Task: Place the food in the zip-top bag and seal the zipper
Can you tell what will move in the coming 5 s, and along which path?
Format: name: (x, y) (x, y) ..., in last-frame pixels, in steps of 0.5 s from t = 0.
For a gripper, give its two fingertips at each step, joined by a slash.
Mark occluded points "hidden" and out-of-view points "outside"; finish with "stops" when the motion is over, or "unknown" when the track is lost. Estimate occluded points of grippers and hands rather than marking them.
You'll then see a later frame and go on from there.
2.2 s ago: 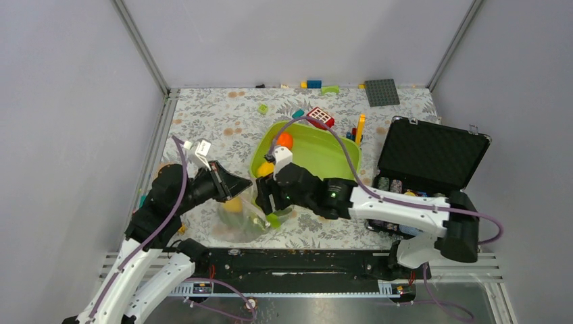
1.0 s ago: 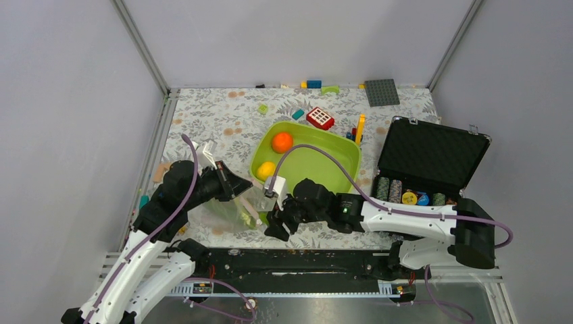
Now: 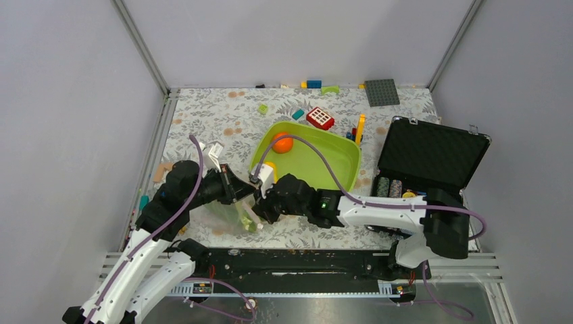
yellow pear: (268, 172) (268, 173) (268, 173) (268, 173) (268, 173) (268, 175) (269, 176) (274, 175) (271, 181) (254, 205) (255, 201)
dark green cucumber: (261, 215) (260, 216) (260, 217) (259, 217) (245, 215) (243, 216) (243, 216) (245, 216) (247, 215) (249, 214) (254, 212)
light green celery stalks: (244, 217) (243, 216) (242, 216) (239, 212) (227, 206) (226, 206) (226, 206) (227, 207) (229, 209) (229, 210) (234, 212)
robot's left gripper: (255, 188)/(256, 188) (254, 187)/(255, 187) (253, 188)/(253, 188) (243, 183)/(244, 183) (224, 177)/(225, 177) (221, 177)/(222, 177) (222, 177)/(223, 177) (225, 178)/(226, 178) (231, 180)/(232, 179) (235, 180)/(236, 180) (242, 183)/(243, 183)
robot's right gripper: (251, 211)/(251, 211) (249, 221)/(251, 217) (259, 208)/(276, 188) (280, 153)/(305, 151) (265, 152)/(288, 155) (260, 160)/(281, 165) (261, 164)/(280, 169) (266, 166)/(280, 169) (263, 159)/(276, 159) (242, 198)/(250, 189) (242, 188)/(255, 187)

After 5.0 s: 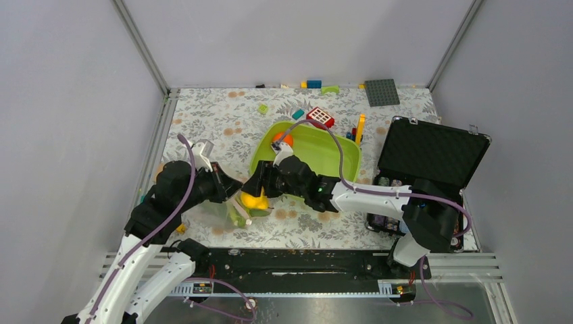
clear zip-top bag: (228, 205) (229, 206) (229, 206) (229, 206) (228, 206) (228, 204) (228, 203) (228, 199) (239, 198) (217, 197) (217, 198)
yellow pear: (255, 200) (252, 203) (253, 203) (248, 200) (243, 197) (238, 193) (235, 191) (230, 190) (232, 190) (207, 183) (204, 186)
dark green cucumber: (254, 212) (257, 213) (257, 213) (256, 214) (256, 214) (256, 212) (255, 209) (250, 207) (255, 211) (237, 202) (238, 202)
light green celery stalks: (235, 212) (236, 212) (236, 212) (235, 213) (234, 213) (232, 212) (230, 210) (225, 208) (233, 211) (214, 205) (215, 205)
yellow lemon: hidden hidden hidden hidden hidden hidden hidden hidden (221, 198) (195, 197) (194, 199)
robot's left gripper: (242, 183)/(243, 183) (245, 181)/(246, 181) (244, 181)/(245, 181) (243, 180)/(243, 180) (244, 181)/(245, 181) (242, 179)/(243, 179) (237, 180)/(238, 180) (227, 174)/(228, 174) (220, 165)/(220, 165) (204, 167)/(204, 167) (207, 168)/(208, 167)
robot's right gripper: (242, 187)/(255, 187) (238, 189)/(252, 189) (238, 192)/(260, 191) (241, 203)/(261, 196) (241, 212)/(254, 205) (229, 196)/(243, 191) (245, 196)/(264, 186) (274, 164)/(295, 159) (282, 165)/(304, 159) (278, 139)/(301, 141) (274, 135)/(294, 143)

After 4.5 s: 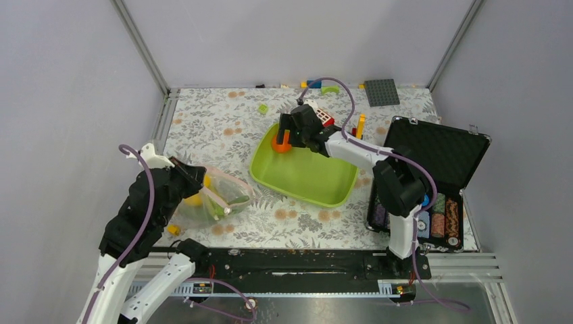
clear zip-top bag: (216, 197) (217, 198) (219, 199) (219, 200) (219, 198) (219, 198) (220, 199) (221, 201) (224, 202) stops
yellow pear: (205, 183) (203, 186) (202, 190) (201, 191) (201, 191) (201, 191) (202, 191) (204, 192) (208, 192) (215, 192) (218, 192)
orange fruit: (282, 143) (280, 145) (279, 147) (278, 150) (279, 151) (282, 158) (276, 165) (252, 180) (246, 195) (237, 189) (238, 192)
dark green cucumber: (236, 201) (238, 203) (240, 204) (241, 204) (241, 202) (241, 201) (242, 202) (246, 204) (250, 206) (256, 205) (256, 205)
light green celery stalks: (213, 205) (215, 205) (218, 206) (218, 206) (218, 205) (218, 205) (219, 205) (221, 207) (225, 209) (231, 210) (232, 211)
yellow lemon: (193, 198) (194, 199) (195, 201) (195, 201) (194, 201) (194, 201) (195, 201) (197, 201) (202, 201) (210, 200) (209, 201)
robot's left gripper: (203, 168)/(204, 167) (207, 168)/(208, 167) (209, 167)/(210, 166) (208, 167)/(209, 166) (209, 167)/(210, 166) (210, 167)/(211, 167) (215, 169)/(216, 168) (223, 171)/(224, 170) (228, 173)/(229, 173) stops
robot's right gripper: (278, 139)/(301, 141) (273, 135)/(293, 143) (272, 133)/(290, 144) (272, 134)/(287, 144) (273, 142)/(290, 151) (273, 151)/(285, 157) (278, 149)/(291, 153) (249, 182)/(257, 173) (240, 198)/(250, 189) (232, 192)/(247, 184) (242, 192)/(261, 180)

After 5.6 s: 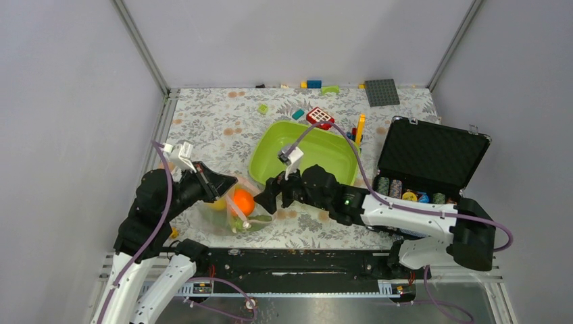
clear zip-top bag: (235, 207) (238, 208) (247, 209) (268, 208) (299, 201) (324, 193) (320, 193) (316, 194) (313, 194) (306, 197) (297, 199)
yellow pear: (228, 193) (232, 195) (244, 192) (269, 186) (289, 186) (296, 190) (289, 195) (282, 201) (280, 203) (275, 210) (269, 217)
orange fruit: (242, 202) (241, 203) (247, 201) (266, 198) (295, 196) (317, 192) (308, 194) (299, 197) (298, 196) (291, 202) (284, 205)
dark green cucumber: (256, 221) (258, 222) (264, 223) (281, 221) (314, 208) (346, 191) (340, 187) (335, 183) (332, 178) (323, 177) (313, 177)
light green celery stalks: (234, 218) (236, 221) (243, 222) (263, 222) (302, 220) (339, 211) (332, 210) (325, 209) (324, 205) (315, 209) (309, 209)
yellow lemon: (217, 202) (219, 202) (228, 204) (253, 204) (286, 207) (306, 218) (305, 218) (304, 219) (304, 219) (302, 222) (296, 225)
robot's left gripper: (236, 177)/(236, 177) (239, 180)/(239, 180) (253, 184)/(254, 184) (256, 167)/(263, 174) (259, 160)/(263, 167) (263, 170)/(270, 183) (275, 165)/(283, 187) (292, 166)/(295, 186) (293, 172)/(293, 173) (282, 180)/(282, 181) (273, 187)/(273, 188)
robot's right gripper: (254, 197)/(271, 183) (253, 200)/(256, 197) (263, 196)/(263, 196) (280, 186)/(280, 185) (313, 163)/(313, 163) (318, 144)/(318, 144) (295, 162)/(295, 162) (286, 168)/(286, 168) (301, 174)/(316, 151) (332, 189)/(350, 168) (327, 194)/(340, 175)

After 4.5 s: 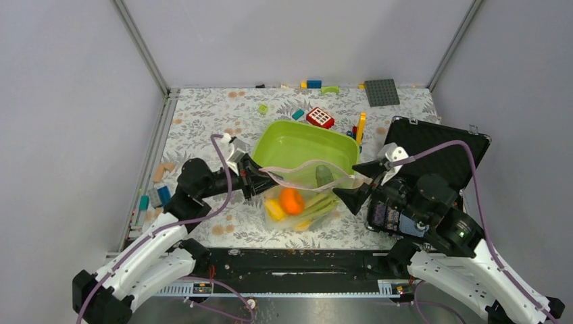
clear zip-top bag: (306, 197) (297, 199) (296, 200) (294, 200) (293, 198) (292, 194) (294, 200) (293, 201) (293, 205) (293, 209) (292, 210)
yellow pear: (275, 209) (269, 217) (268, 216) (268, 216) (274, 216) (285, 216) (289, 222) (289, 223) (287, 227) stops
orange fruit: (291, 201) (284, 205) (284, 204) (283, 204) (285, 204) (287, 203) (289, 209) (288, 210) (285, 214) (284, 218) (285, 219)
dark green cucumber: (324, 177) (313, 177) (311, 177) (310, 177) (295, 180) (273, 183) (271, 192) (272, 193) (273, 198) (273, 203) (269, 207)
yellow lemon: (303, 222) (296, 225) (296, 225) (296, 225) (306, 221) (320, 214) (325, 217) stops
robot's left gripper: (283, 178)/(283, 179) (273, 186)/(273, 187) (272, 191)/(272, 192) (272, 191)/(272, 192) (247, 166)/(251, 169) (234, 142)/(253, 163) (295, 162)/(303, 189) (297, 176)/(299, 184) (286, 190)/(287, 191) stops
robot's right gripper: (332, 187)/(351, 166) (327, 195)/(341, 175) (326, 190)/(337, 174) (325, 182)/(325, 182) (319, 172)/(319, 172) (307, 175)/(307, 175) (306, 176)/(306, 176) (306, 174)/(306, 174) (307, 187)/(310, 169) (300, 183)/(301, 173) (295, 180)/(295, 178)

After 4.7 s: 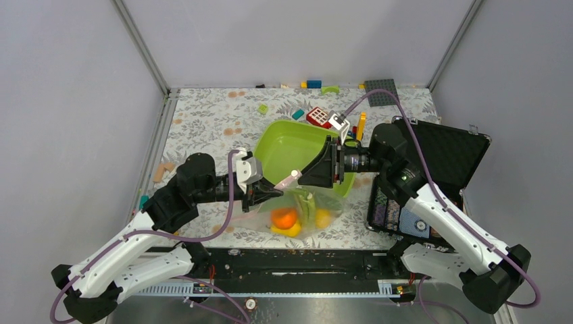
clear zip-top bag: (293, 209) (291, 210) (289, 213) (289, 213) (289, 213) (289, 210) (289, 207) (292, 200) (297, 195) stops
orange fruit: (284, 218) (285, 221) (286, 225) (286, 225) (286, 225) (287, 222) (288, 220) (289, 213) (290, 208) (292, 204) (293, 204)
dark green cucumber: (273, 203) (267, 209) (262, 215) (263, 215) (263, 215) (264, 212) (265, 208) (270, 199) (276, 191) (278, 184) (278, 183)
light green celery stalks: (305, 211) (307, 211) (308, 211) (308, 211) (308, 211) (308, 208) (308, 205) (310, 201) (313, 199) stops
robot's left gripper: (283, 191)/(283, 193) (282, 182)/(285, 198) (286, 156)/(297, 186) (295, 164)/(300, 179) (297, 168)/(301, 179) (297, 173)/(298, 175) (289, 174)/(289, 175) (275, 178)/(276, 180) (262, 180)/(263, 181) (252, 182)/(253, 183) (242, 184)/(243, 185)
robot's right gripper: (298, 180)/(298, 175) (295, 180)/(295, 180) (298, 182)/(298, 182) (298, 182)/(298, 182) (297, 181)/(297, 181) (295, 177)/(295, 177) (299, 169)/(299, 169) (303, 160)/(303, 160) (315, 151)/(315, 151) (321, 151)/(321, 151) (325, 150)/(325, 150)

